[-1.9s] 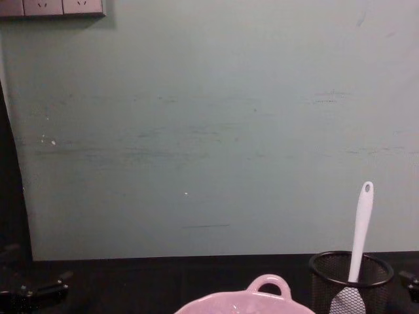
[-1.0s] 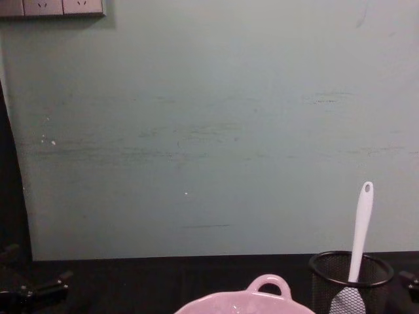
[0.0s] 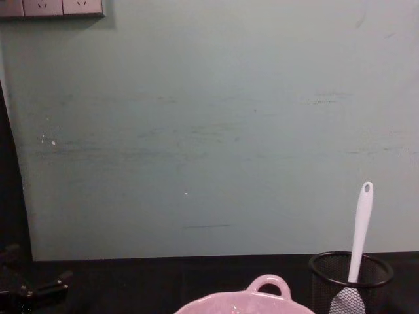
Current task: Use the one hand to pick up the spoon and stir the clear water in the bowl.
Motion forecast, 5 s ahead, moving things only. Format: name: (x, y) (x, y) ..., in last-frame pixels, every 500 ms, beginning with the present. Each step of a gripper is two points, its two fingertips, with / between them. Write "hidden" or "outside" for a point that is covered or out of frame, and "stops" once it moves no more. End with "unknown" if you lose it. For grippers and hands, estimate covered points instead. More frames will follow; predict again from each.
white silicone spatula: (356, 260) (356, 260) (356, 260) (356, 260) (356, 259) (355, 258) (355, 258) (358, 232) (352, 167) (305, 159) (257, 220)
robot's right gripper: outside (386, 205)/outside (356, 200)/(388, 216) (344, 202)/(375, 217) (340, 203)/(369, 218) (344, 205)/(364, 215) (354, 209)/(360, 212) (355, 196)/(359, 198) (360, 96)/(364, 96) (299, 92)/(302, 91) (254, 189)/(258, 186)

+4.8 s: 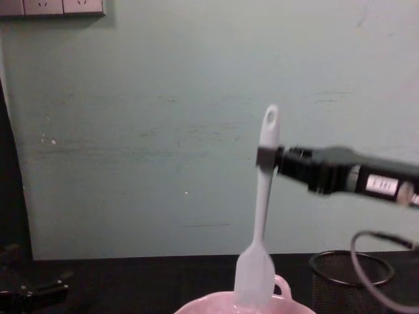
white silicone spatula: (261, 212) (251, 231) (241, 251) (235, 268) (230, 285) (228, 266) (250, 267) (227, 273) (235, 261) (259, 272) (248, 265)
robot's right gripper: (262, 155)/(266, 153) (231, 221)/(235, 218) (208, 213)/(212, 210) (250, 209)/(255, 205) (226, 237)/(230, 234) (212, 211)/(217, 209) (254, 210)/(259, 208) (215, 225)/(220, 223) (217, 210)/(222, 207) (254, 218)/(259, 215) (207, 228)/(211, 225)

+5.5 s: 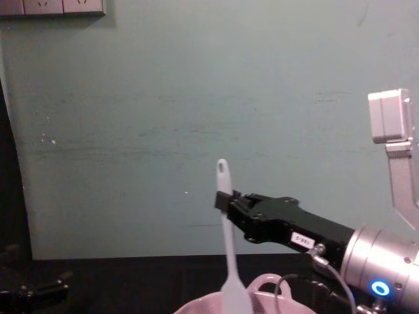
white silicone spatula: (230, 252) (223, 257) (216, 262) (235, 253) (247, 247) (244, 249) (240, 251) (239, 251) (238, 251) (237, 251) (261, 261)
robot's right gripper: (219, 198)/(224, 196) (259, 203)/(264, 200) (216, 214)/(221, 212) (223, 195)/(228, 194) (260, 201)/(265, 199) (214, 213)/(219, 211) (232, 195)/(237, 193) (258, 202)/(263, 199) (202, 223)/(207, 221) (232, 194)/(237, 193) (257, 207)/(262, 204)

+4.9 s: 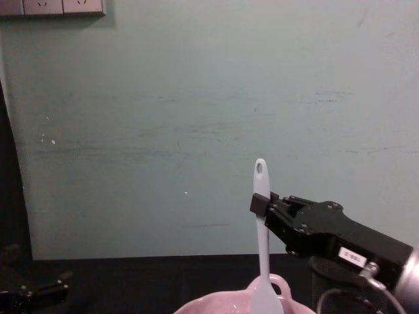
white silicone spatula: (264, 254) (258, 271) (263, 269) (267, 267) (243, 277) (221, 270) (228, 262) (233, 265) (242, 242) (310, 174) (345, 178)
robot's right gripper: (256, 199)/(261, 196) (235, 219)/(240, 216) (215, 201)/(220, 198) (260, 192)/(265, 190) (234, 234)/(239, 231) (199, 215)/(204, 213) (236, 202)/(242, 200) (244, 215)/(249, 213) (235, 187)/(239, 187) (323, 91)/(326, 94) (363, 121)/(366, 125)

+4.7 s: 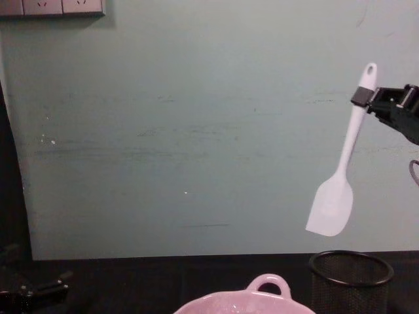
white silicone spatula: (346, 155) (344, 197) (342, 234) (341, 253) (344, 259) stops
robot's right gripper: (357, 94)/(359, 98) (358, 145)/(362, 148) (348, 181)/(351, 183) (344, 202)/(348, 205) (345, 206)/(349, 209) (336, 200)/(352, 212) (333, 205)/(365, 214) (367, 211)/(410, 199) outside outside outside

